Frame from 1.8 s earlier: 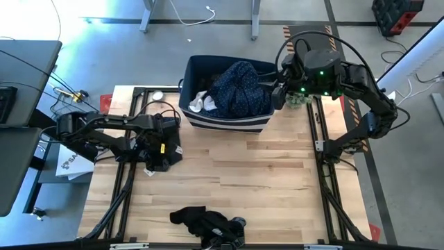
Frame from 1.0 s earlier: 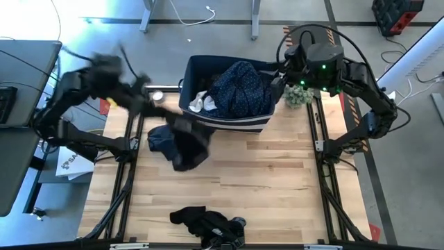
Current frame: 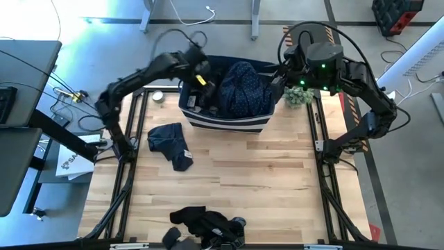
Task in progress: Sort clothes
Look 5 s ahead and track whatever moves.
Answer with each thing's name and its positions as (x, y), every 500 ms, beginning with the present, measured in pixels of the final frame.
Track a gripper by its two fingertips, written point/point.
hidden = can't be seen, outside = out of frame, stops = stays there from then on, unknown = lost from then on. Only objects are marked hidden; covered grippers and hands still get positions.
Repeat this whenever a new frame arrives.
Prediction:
dark blue-grey garment: (170, 144) (170, 144) (170, 144) (170, 144) (170, 144) (170, 144) (170, 144) (168, 149) (168, 171) (203, 143) (216, 104)
left gripper: (212, 98)/(209, 100) (207, 89)/(196, 96) (190, 100)/(181, 106) (193, 105)/(184, 111) (181, 128)/(170, 133) (174, 147)/(160, 150) (177, 148)/(162, 152) (173, 151)/(167, 153) (171, 167)/(167, 167) (190, 131)/(188, 134) (205, 104)/(203, 107)
right gripper: (260, 74)/(262, 78) (239, 83)/(243, 90) (229, 86)/(234, 93) (228, 86)/(234, 94) (243, 82)/(246, 90) (253, 80)/(255, 87) stops

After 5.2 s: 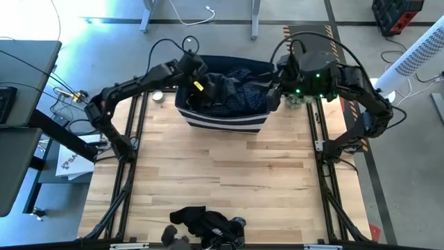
black garment with white tag: (198, 98) (191, 97) (195, 98) (203, 100) (207, 101) (207, 101) (207, 102) (207, 102) (207, 102) (207, 102) hidden
dark blue-grey garment: (218, 89) (209, 87) (211, 87) (219, 86) (224, 85) stops
black garment with grey trim: (210, 226) (210, 226) (210, 226) (210, 226) (210, 226) (210, 226) (210, 226) (209, 219) (206, 203) (205, 155) (207, 81)
navy striped fabric basket: (225, 94) (217, 94) (221, 95) (230, 96) (234, 97) stops
navy polka-dot garment: (240, 94) (233, 96) (237, 96) (245, 97) (250, 97) stops
left gripper: (210, 96)/(207, 98) (198, 90)/(191, 95) (190, 93)/(180, 101) (183, 101)/(175, 111) (179, 118)/(170, 128) (178, 147)/(167, 156) (177, 177)/(165, 183) (176, 192)/(162, 198) (174, 185)/(161, 193) (170, 162)/(161, 171) (163, 123)/(165, 132)
right gripper: (253, 78)/(253, 85) (233, 75)/(235, 83) (224, 77)/(227, 85) (225, 85)/(231, 92) (226, 108)/(233, 114) (226, 153)/(233, 158) (225, 199)/(234, 203) (220, 220)/(229, 224) (209, 206)/(215, 209) (206, 159)/(209, 161) (213, 82)/(214, 85)

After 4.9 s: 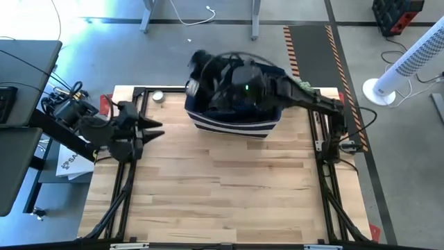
dark blue-grey garment: (226, 85) (226, 85) (228, 85) (230, 85) (231, 85) (228, 84) (214, 81) stops
black garment with grey trim: (206, 78) (211, 92) (212, 97) (214, 99) (212, 100) (209, 101) (195, 96) (192, 96) stops
navy striped fabric basket: (234, 97) (234, 97) (234, 97) (234, 97) (233, 97) (230, 97) (216, 94) stops
navy polka-dot garment: (250, 97) (250, 97) (250, 97) (250, 97) (249, 97) (246, 95) (232, 92) stops
left gripper: (163, 124)/(165, 133) (161, 119)/(163, 128) (160, 108)/(163, 115) (180, 98)/(183, 104) (202, 91)/(200, 99) (197, 99)/(194, 102) (187, 101)/(183, 103) (185, 86)/(179, 94) (163, 79)/(161, 87) (136, 75)/(140, 80) (131, 75)/(135, 80)
right gripper: (213, 80)/(214, 83) (211, 90)/(214, 93) (211, 101)/(216, 106) (229, 87)/(235, 94) (262, 79)/(267, 85) (272, 84)/(275, 86) (264, 78)/(266, 82) (272, 68)/(277, 77) (295, 75)/(299, 86) (320, 87)/(323, 98) (304, 97)/(312, 113)

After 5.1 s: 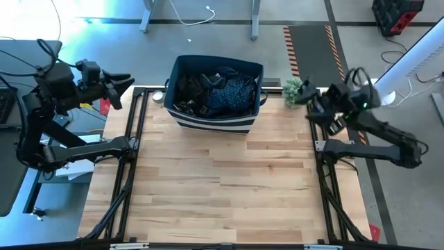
left gripper: (131, 75)/(135, 80) (132, 78)/(135, 83) (132, 79)/(136, 84) (132, 80)/(136, 85) (132, 80)/(136, 85) (132, 81)/(136, 86) (133, 81)/(137, 86) (133, 83)/(137, 88) (133, 83)/(136, 88) (143, 74)/(147, 78) (153, 92)/(156, 96)
right gripper: (297, 100)/(306, 117) (298, 121)/(306, 139) (298, 134)/(301, 150) (294, 131)/(296, 146) (287, 127)/(287, 139) (285, 126)/(283, 137) (286, 124)/(282, 135) (281, 132)/(281, 143) stops

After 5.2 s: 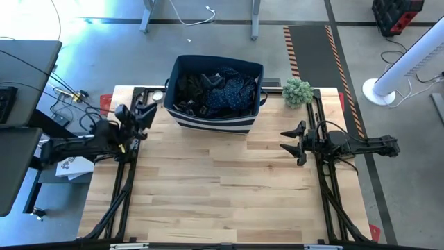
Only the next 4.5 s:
left gripper: (155, 103)/(157, 107) (168, 117)/(169, 124) (172, 125)/(173, 131) (176, 131)/(176, 138) (176, 131)/(176, 138) (176, 131)/(176, 138) (176, 131)/(176, 138) (176, 131)/(176, 138) (176, 142)/(176, 143) (174, 150)/(174, 151)
right gripper: (280, 133)/(280, 144) (280, 133)/(280, 144) (280, 133)/(280, 144) (280, 133)/(280, 144) (280, 133)/(280, 144) (280, 139)/(280, 146) (280, 145)/(280, 148) stops

